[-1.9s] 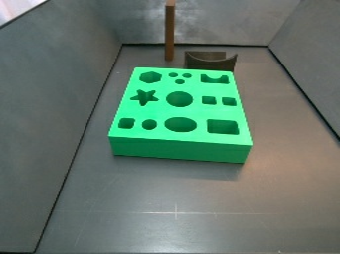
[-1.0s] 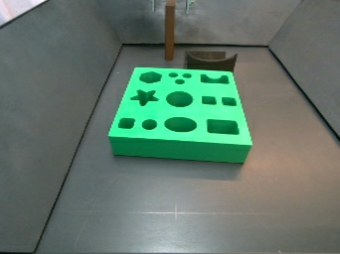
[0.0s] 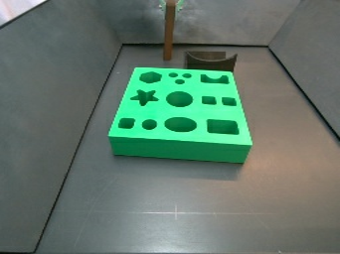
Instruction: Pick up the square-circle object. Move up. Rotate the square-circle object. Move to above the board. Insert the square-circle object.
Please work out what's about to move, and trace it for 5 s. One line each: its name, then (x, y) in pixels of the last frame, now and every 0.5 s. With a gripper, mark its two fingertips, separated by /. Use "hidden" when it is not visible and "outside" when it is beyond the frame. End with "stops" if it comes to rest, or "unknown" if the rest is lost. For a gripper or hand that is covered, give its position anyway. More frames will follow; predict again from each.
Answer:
brown square-circle peg: (169, 30) (170, 29) (170, 26) (163, 18) (155, 10) (150, 4) (148, 3) (146, 3) (146, 2) (146, 2) (146, 8)
gripper: (178, 20)/(165, 19) (178, 20)/(166, 19) (178, 16)/(165, 15) (178, 0)/outside outside outside outside outside outside outside outside

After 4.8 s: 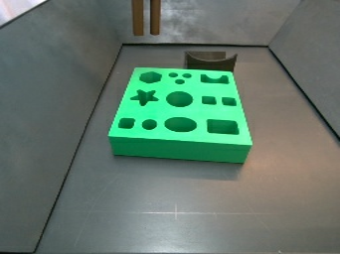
brown square-circle peg: (146, 2) (147, 16) (147, 30) (147, 40) stops
gripper: outside outside (150, 17)/(150, 12) (151, 39)/(152, 33) (151, 31)/(153, 19) (150, 7)/outside (156, 7)/outside (162, 6)/outside (166, 5)/(134, 1) (168, 4)/(131, 3) (167, 12)/(131, 11)

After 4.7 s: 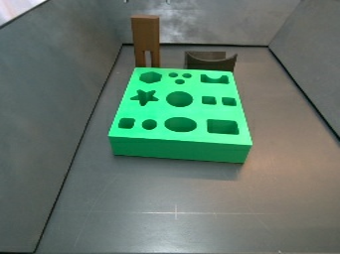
brown square-circle peg: (146, 45) (147, 41) (148, 38) (147, 28) (143, 8) (140, 0) hidden (149, 0) (158, 0) (168, 2) (163, 18)
gripper: (168, 3)/(131, 3) (167, 22)/(132, 21) (158, 37)/(143, 37) (156, 17)/(140, 18) outside outside outside outside outside outside outside

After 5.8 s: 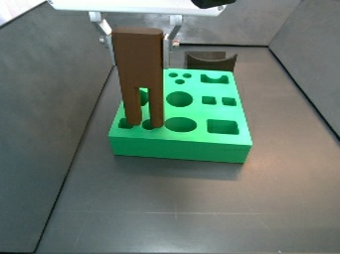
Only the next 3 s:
brown square-circle peg: (140, 75) (126, 77) (122, 77) (132, 76) (135, 82) (133, 94) (135, 103)
gripper: (158, 66)/(132, 64) (142, 68)/(116, 67) (139, 67)/(113, 67) (149, 67)/(124, 67) (145, 68)/(119, 68) (146, 84)/(120, 83) (151, 101)/(128, 99)

